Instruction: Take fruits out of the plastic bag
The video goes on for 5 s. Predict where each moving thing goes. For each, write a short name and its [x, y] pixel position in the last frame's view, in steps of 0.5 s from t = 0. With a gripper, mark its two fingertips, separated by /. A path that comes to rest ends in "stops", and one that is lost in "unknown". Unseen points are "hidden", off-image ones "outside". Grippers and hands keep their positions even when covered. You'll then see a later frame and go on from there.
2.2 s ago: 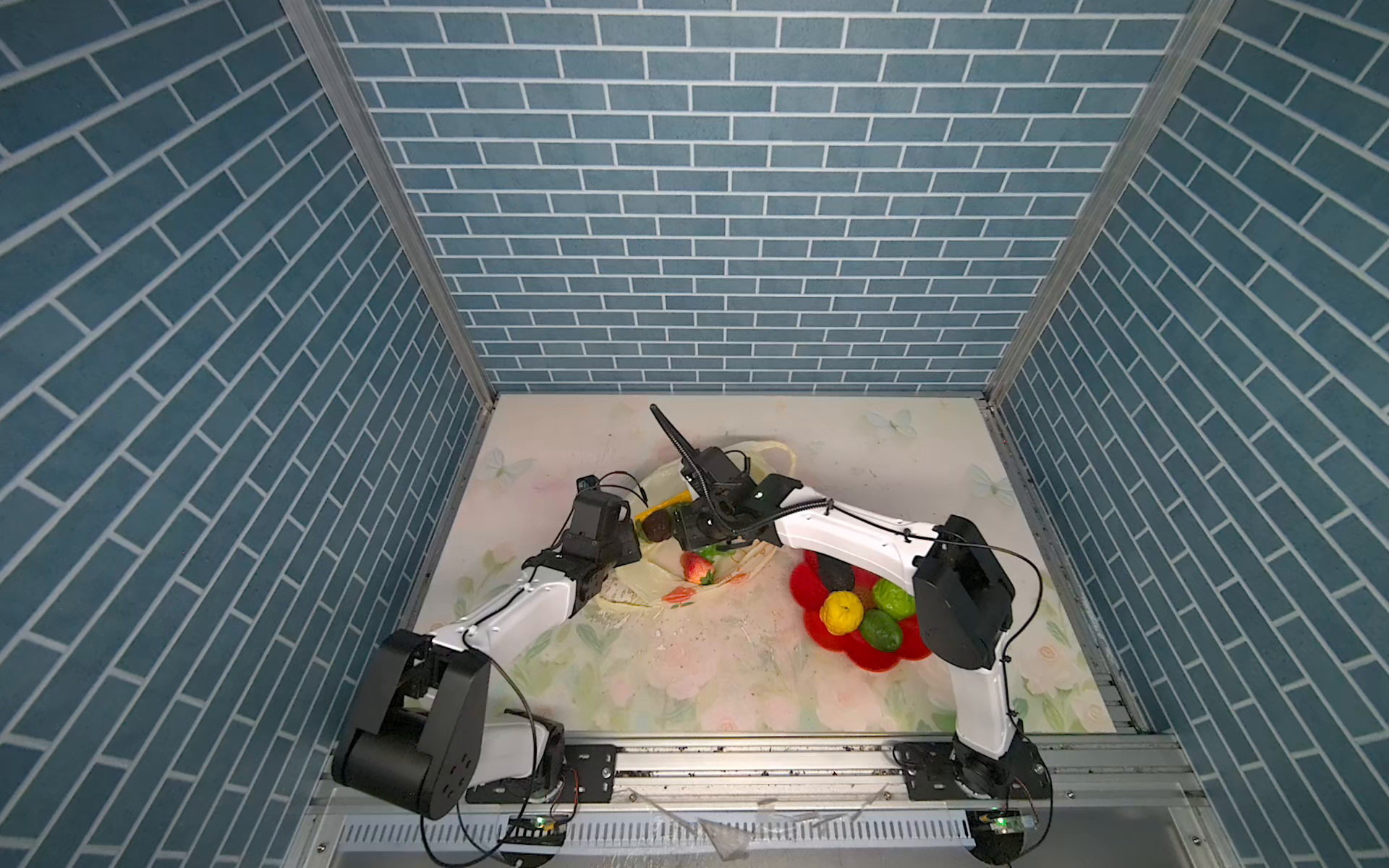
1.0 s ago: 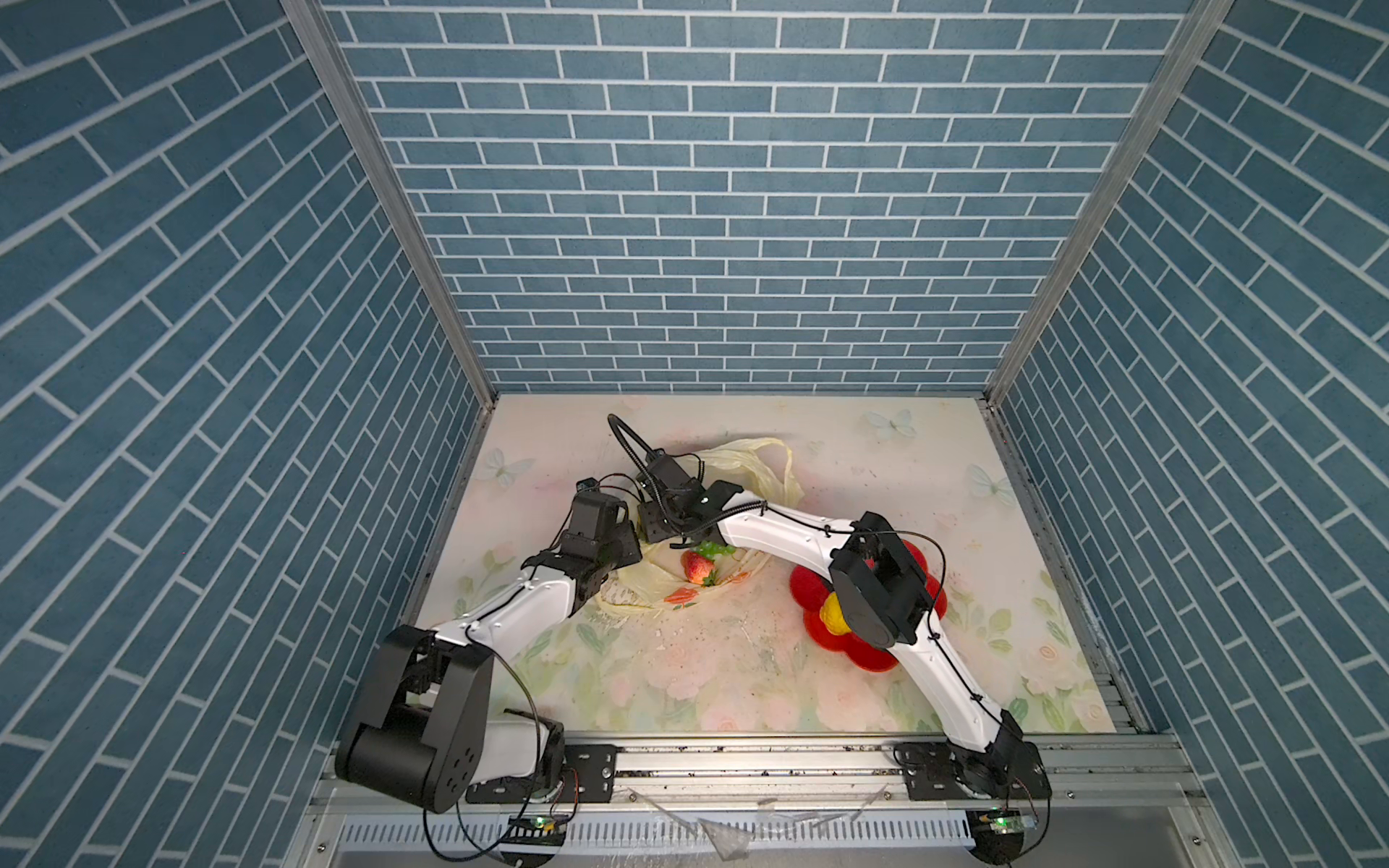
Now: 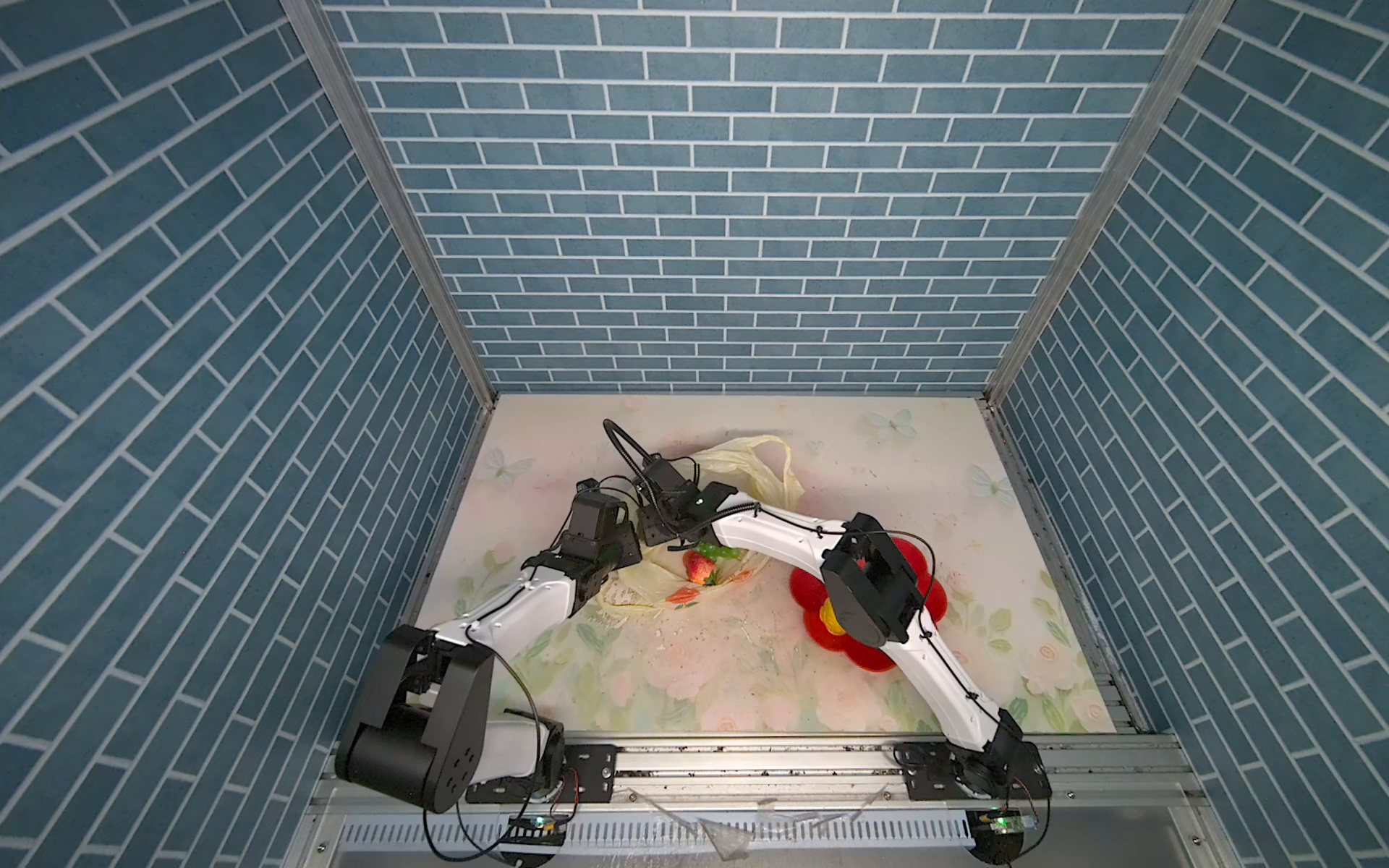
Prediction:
dark purple mangosteen: hidden [658, 516] [731, 497] [816, 521] [864, 540] [875, 547] [866, 560] stops
robot's right gripper: [642, 524]/[665, 517] [652, 516]/[675, 510] [723, 492]/[744, 497] [817, 513]/[834, 525] [867, 532]/[880, 550] [876, 538]/[888, 555] [864, 550]/[878, 565] [866, 552]/[886, 571] [881, 555]/[899, 570] [886, 562]/[903, 576] [890, 572]/[908, 586]

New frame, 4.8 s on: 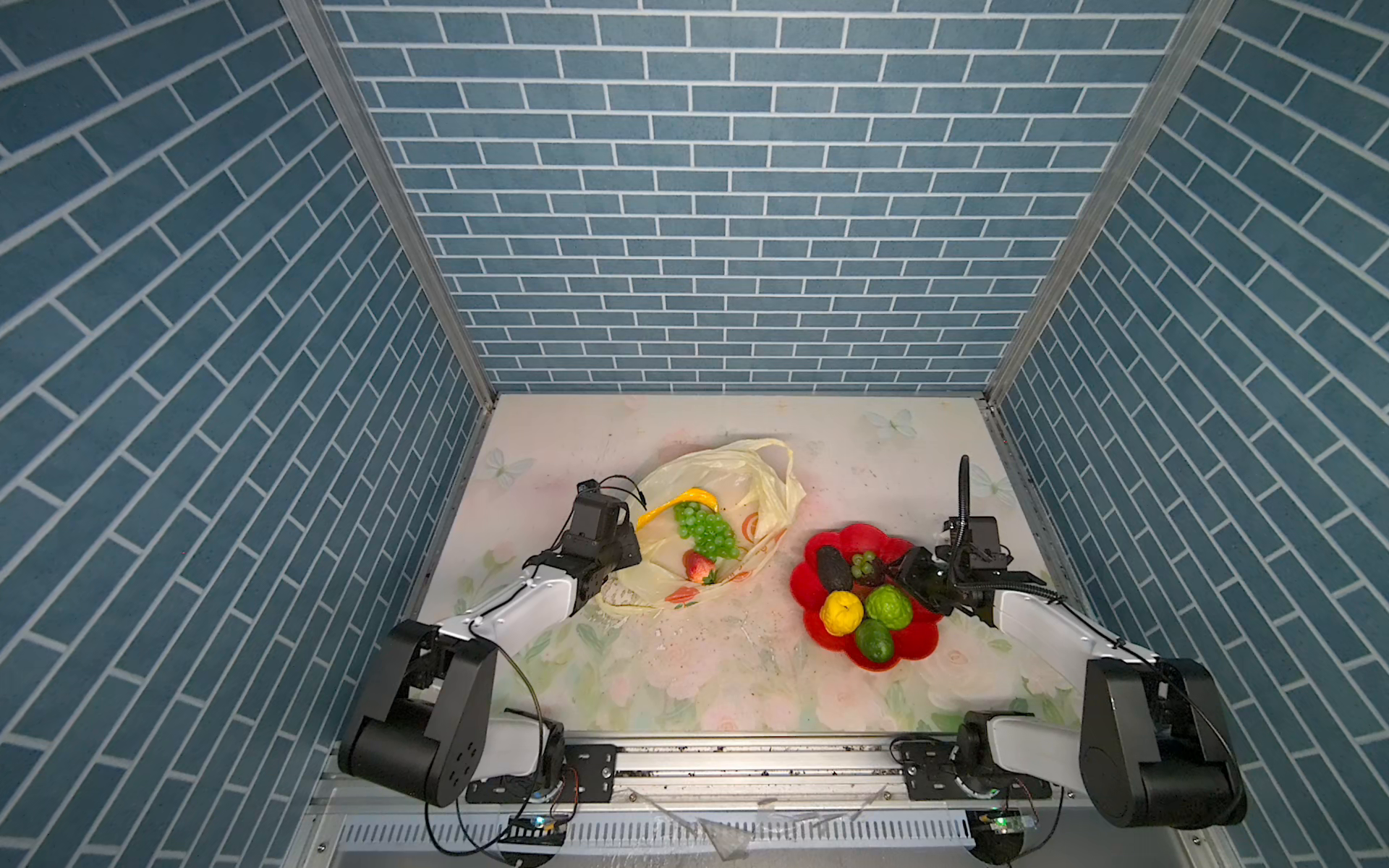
robot's right gripper: [888, 569]/[904, 583] [895, 570]/[914, 585] [884, 522]/[905, 534] [780, 534]/[802, 535] [702, 555]/[729, 550] [707, 576]/[730, 572] [715, 593]/[731, 590] stops

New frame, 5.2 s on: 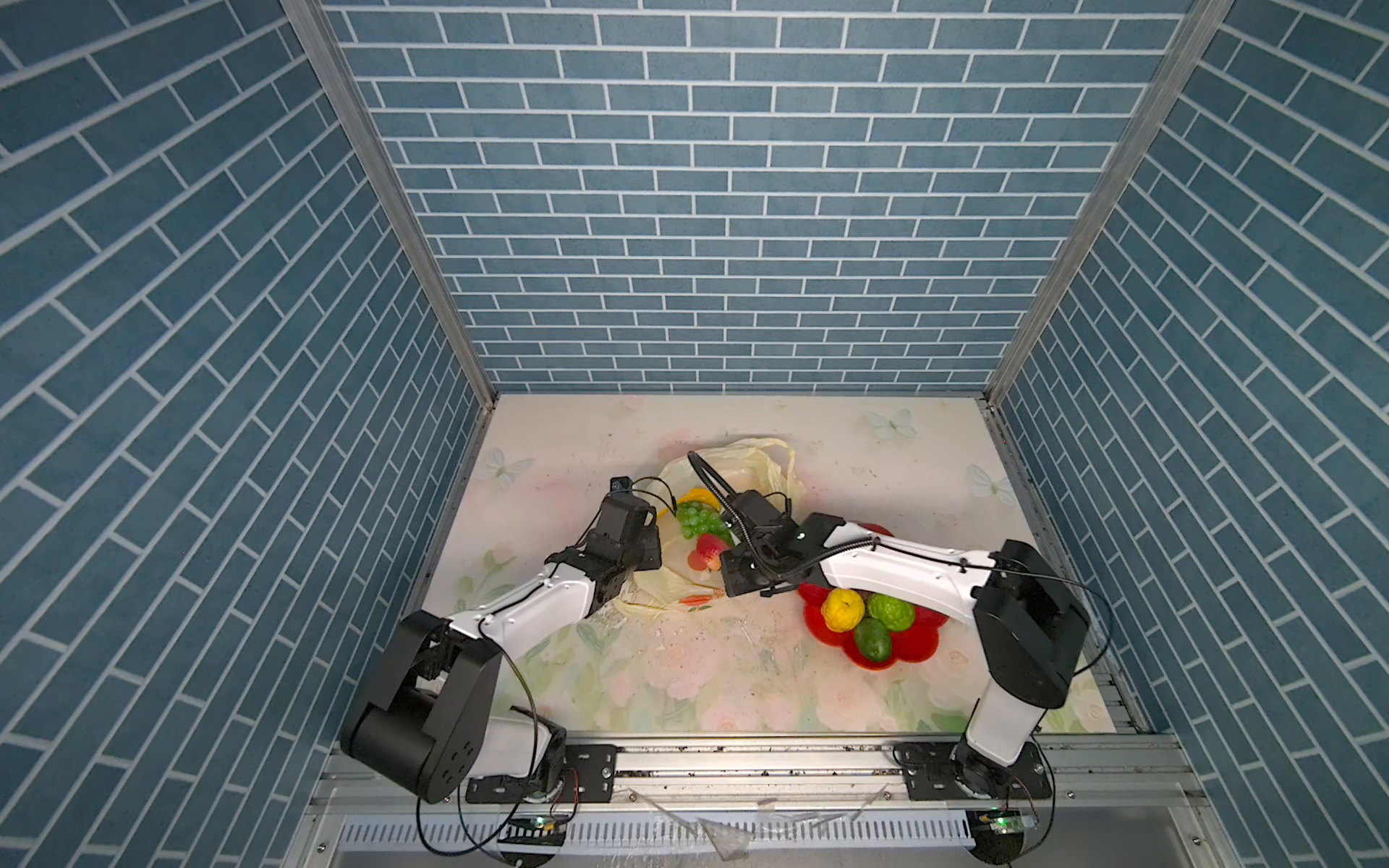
red strawberry: [712, 549] [775, 532] [850, 568] [869, 577] stops
robot's right gripper: [728, 577]/[729, 577] [793, 561]/[794, 561] [875, 597]/[876, 597] [892, 607]/[893, 607] [894, 610]/[895, 610] [890, 610]/[891, 610] [882, 609]/[891, 608] [880, 606]/[899, 603] [814, 546]/[843, 540] [737, 513]/[762, 509] [722, 491]/[743, 482]

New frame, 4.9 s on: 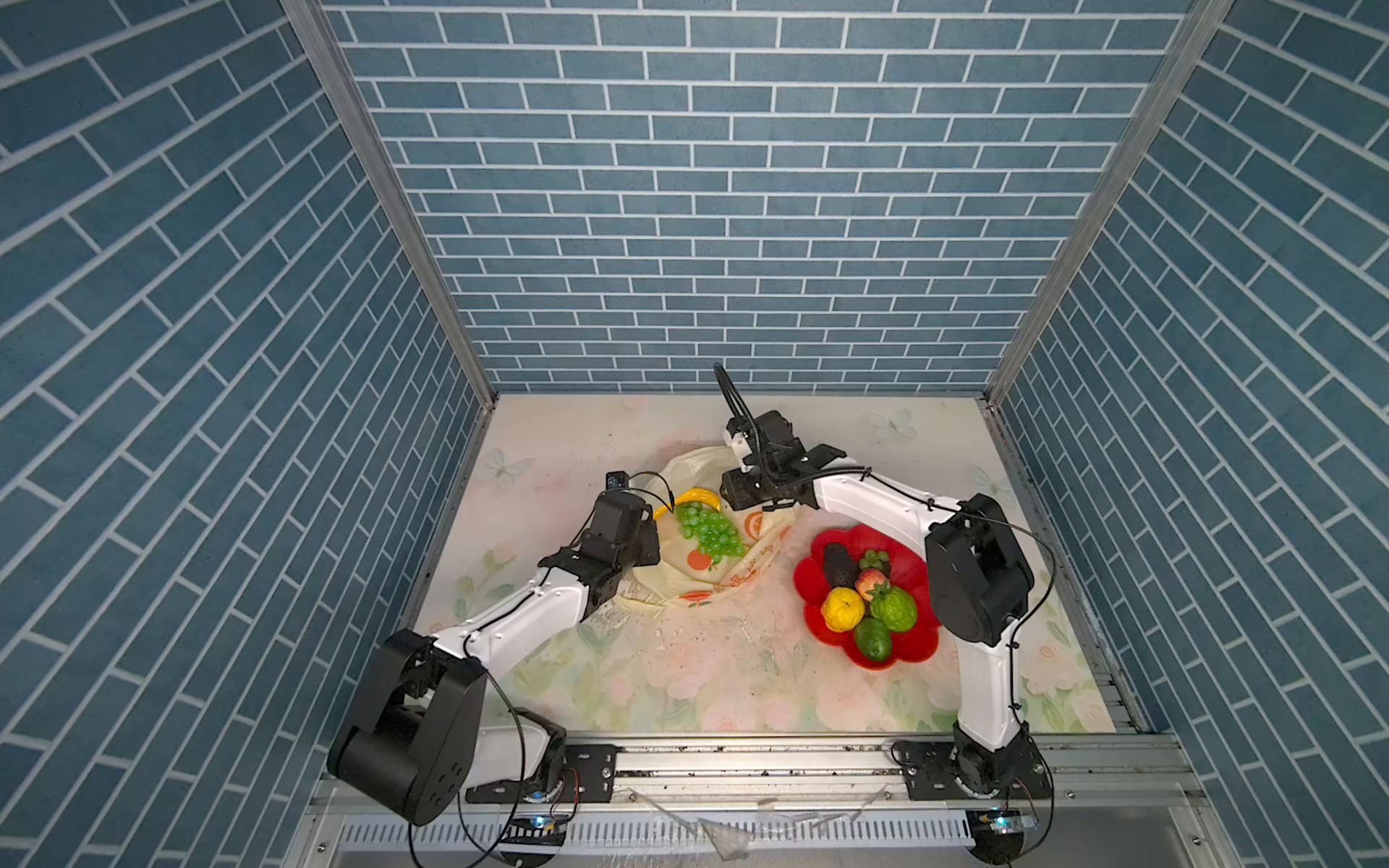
yellow banana: [686, 501] [686, 501] [685, 501] [681, 499] [682, 497] [696, 499] [718, 501] [778, 503] [858, 514] [889, 540] [884, 535]
robot's right gripper: [720, 492]/[741, 485] [710, 493]/[728, 482] [703, 505]/[723, 491] [698, 501]/[712, 491] [698, 500]/[705, 494] [723, 497]/[731, 490] [760, 507]/[769, 503] [823, 518]/[834, 516] [914, 550]/[926, 552] [942, 593]/[953, 598] [931, 577]/[942, 581]

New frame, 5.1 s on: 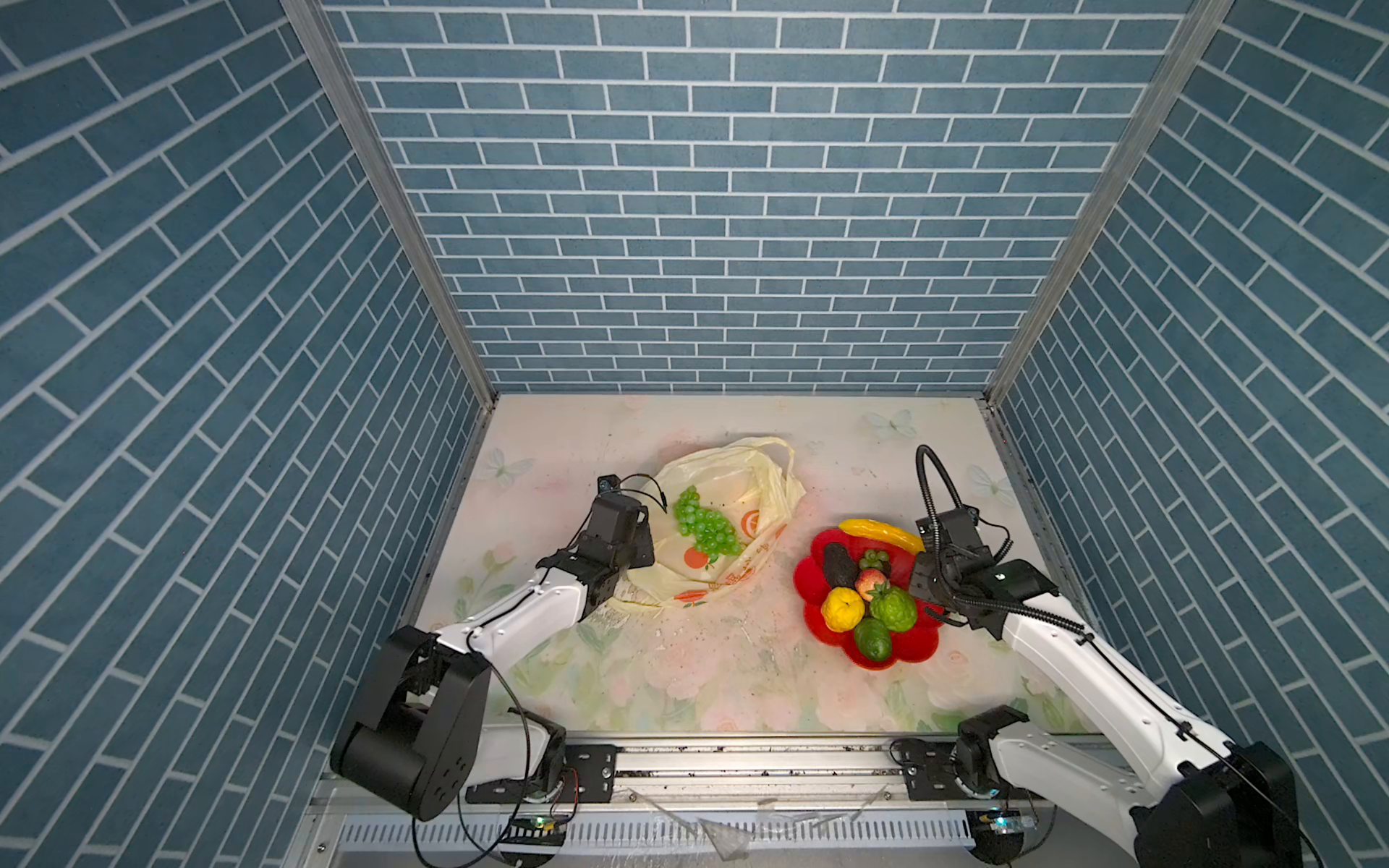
yellow banana: [883, 534] [875, 536] [875, 534] [876, 546] [884, 558] [892, 569] stops
robot's right gripper: [928, 576]/[939, 580] [918, 575]/[928, 578] [913, 573]/[929, 577] [916, 572]/[934, 577] [874, 529]/[896, 532] [760, 522]/[780, 520] [744, 539]/[753, 538] [731, 534]/[741, 534] [723, 530]/[730, 531] [722, 528]/[727, 529] [728, 538]/[734, 539]

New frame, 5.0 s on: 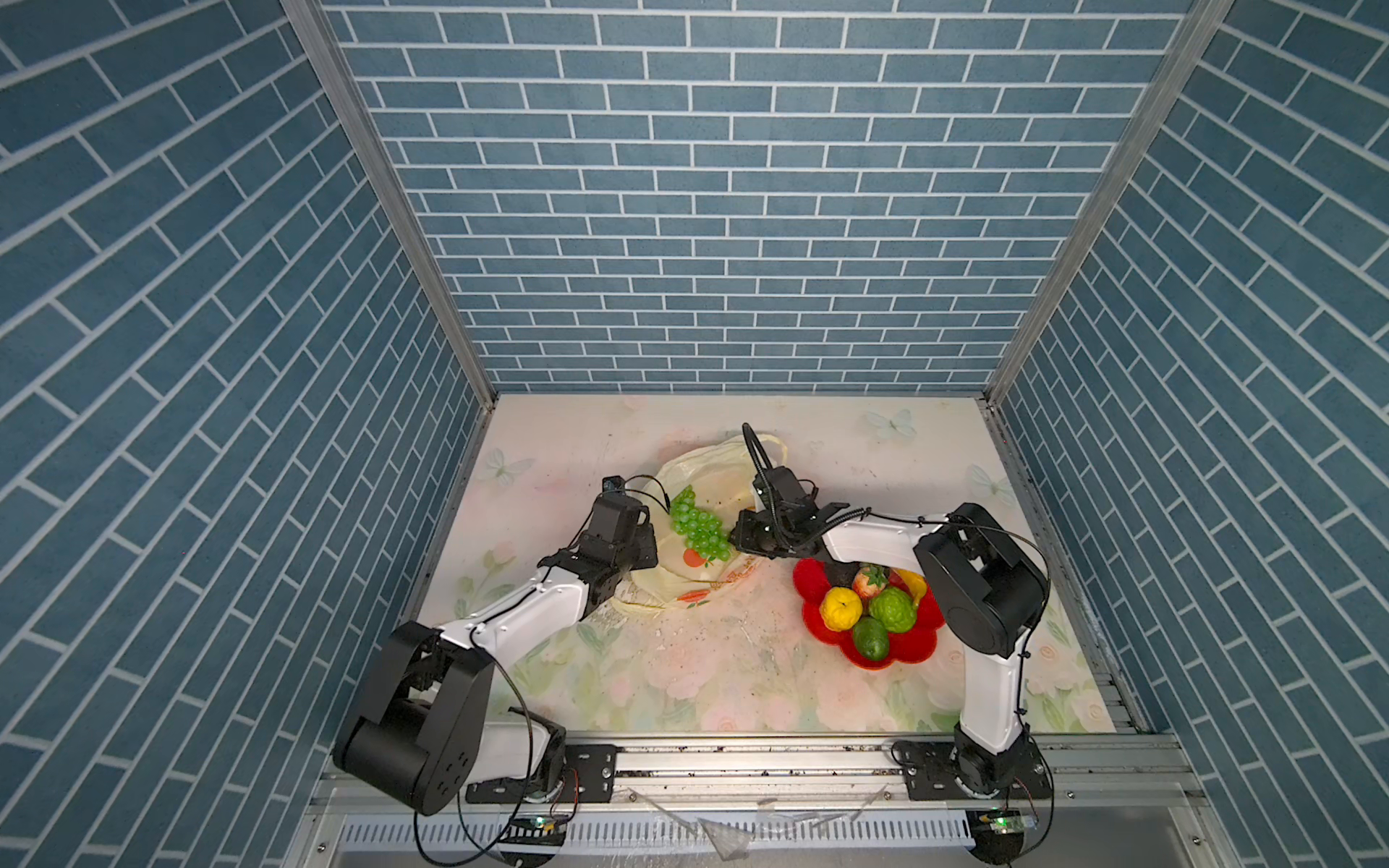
green grape bunch: [699, 525] [694, 525] [694, 525] [694, 525] [694, 525] [693, 525] [699, 525] [718, 531] [747, 542] [774, 542] [796, 549]
robot's right gripper: [728, 538]/[734, 540] [718, 533]/[727, 536] [713, 528]/[718, 529] [719, 525]/[727, 528] [717, 533]/[724, 536] [711, 527]/[715, 529] [719, 529]/[720, 529] [739, 519]/[740, 519] [753, 508]/[754, 508] [770, 500]/[771, 500] [798, 508]/[799, 508]

